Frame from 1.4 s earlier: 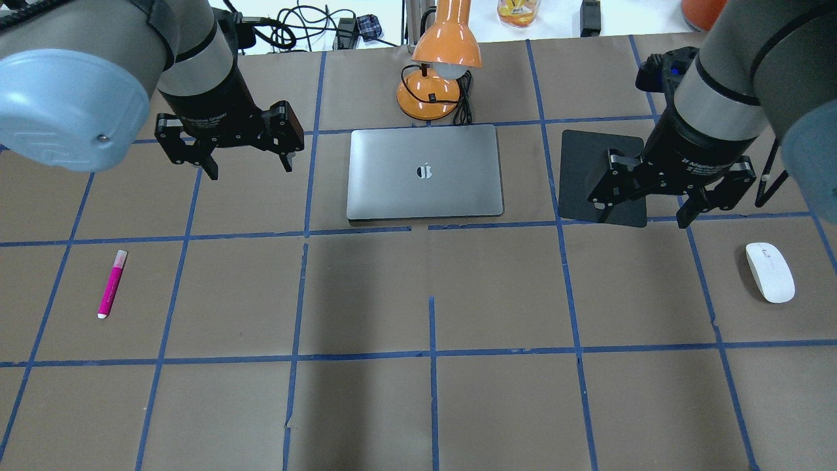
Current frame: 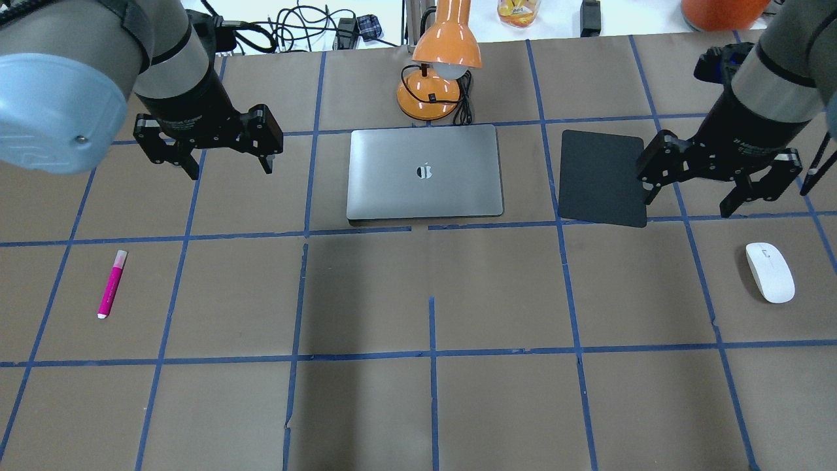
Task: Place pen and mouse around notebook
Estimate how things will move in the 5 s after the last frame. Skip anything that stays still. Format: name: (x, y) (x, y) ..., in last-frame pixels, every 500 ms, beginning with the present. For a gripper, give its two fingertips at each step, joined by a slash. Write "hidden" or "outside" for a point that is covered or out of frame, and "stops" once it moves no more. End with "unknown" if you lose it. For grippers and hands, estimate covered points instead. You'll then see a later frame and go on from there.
pink pen: (112, 284) (112, 284) (112, 284) (112, 284) (112, 284) (112, 283) (109, 280) (138, 268) (191, 260) (256, 264) (323, 270)
robot's left gripper: (200, 175)/(267, 169) (111, 180)/(175, 179) (57, 220)/(112, 224) (64, 273)/(110, 280) (81, 289)/(119, 294) (99, 293)/(120, 294) (104, 290)/(115, 290) (135, 279)/(146, 277) (198, 271)/(210, 265) (280, 277)/(290, 268) (362, 281)/(368, 270)
robot's right gripper: (646, 200)/(717, 211) (705, 185)/(772, 192) (740, 190)/(801, 193) (761, 214)/(817, 213) (751, 236)/(802, 232) (745, 253)/(795, 250) (741, 260)/(790, 258) (741, 264)/(788, 262) (742, 268)/(783, 266) (744, 270)/(778, 269) (748, 267)/(780, 266)

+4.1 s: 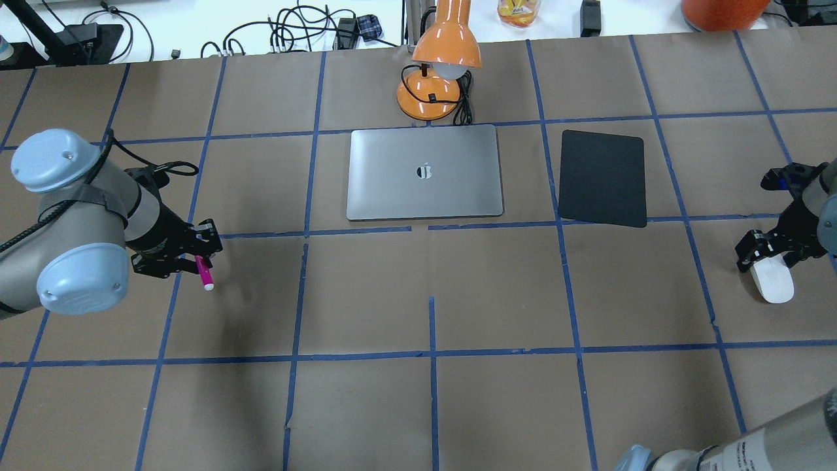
pink pen: (199, 259) (266, 265) (333, 271) (385, 275) (402, 276) (418, 277) (425, 277) stops
white computer mouse: (770, 272) (771, 268) (771, 264) (756, 249) (699, 206) (643, 163) (615, 152) (611, 162) stops
robot's left gripper: (210, 270)/(221, 264) (292, 278)/(302, 269) (371, 282)/(376, 271) (434, 285)/(435, 274) (449, 283)/(449, 273) (433, 283)/(435, 272) (425, 282)/(432, 248) (381, 250)/(418, 213) (279, 217)/(343, 198) (241, 208)/(308, 202) (233, 181)/(297, 174)
robot's right gripper: (742, 268)/(782, 267) (744, 270)/(778, 269) (749, 264)/(781, 264) (733, 225)/(766, 225) (669, 175)/(701, 175) (611, 140)/(641, 142) (595, 148)/(624, 151) (593, 159)/(622, 162) (589, 146)/(634, 150) (590, 125)/(644, 128) (592, 150)/(659, 155)

